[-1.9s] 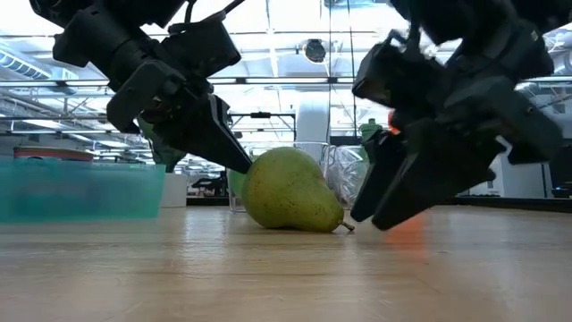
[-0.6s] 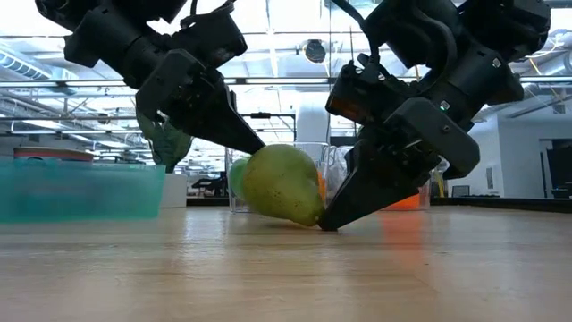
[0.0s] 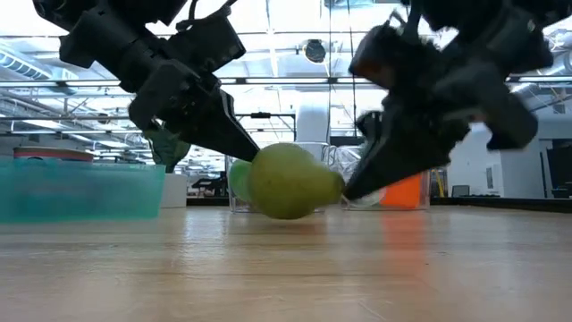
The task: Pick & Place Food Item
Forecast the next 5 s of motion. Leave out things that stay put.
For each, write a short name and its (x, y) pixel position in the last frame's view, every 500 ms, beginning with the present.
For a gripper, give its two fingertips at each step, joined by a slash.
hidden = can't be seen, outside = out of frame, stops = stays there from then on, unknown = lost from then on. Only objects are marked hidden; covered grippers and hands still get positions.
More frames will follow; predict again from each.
green pear: (291, 181) (283, 114) (287, 45) (291, 97) (294, 148) (296, 169) stops
robot's left gripper: (263, 152)/(262, 153) (258, 138)/(258, 138) (243, 154)/(243, 155) (253, 143)/(253, 144) (255, 141)/(254, 141) (257, 113)/(255, 113) outside outside outside (135, 4)/(132, 0) (143, 47)/(140, 43)
robot's right gripper: (338, 203)/(338, 203) (335, 111)/(335, 111) (332, 45)/(332, 45) (315, 93)/(315, 93) (312, 139)/(312, 139) (310, 106)/(316, 110) (370, 5)/(370, 6) (402, 15)/(402, 15) (436, 30)/(436, 30) (436, 65)/(436, 65) (429, 86)/(429, 86)

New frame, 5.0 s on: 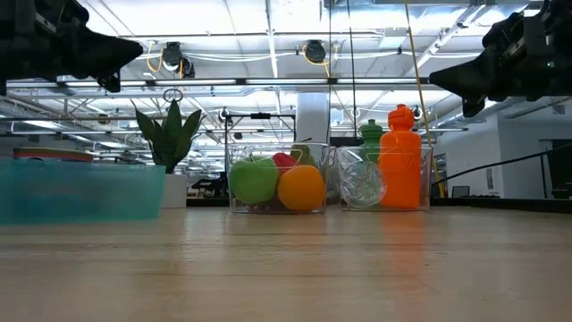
robot's left gripper: (143, 47)/(140, 43) (136, 71)/(131, 68) (139, 67)/(135, 65) (142, 84)/(139, 82) stops
robot's right gripper: (429, 86)/(429, 86) (430, 91)/(430, 91) (427, 104)/(427, 104) stops

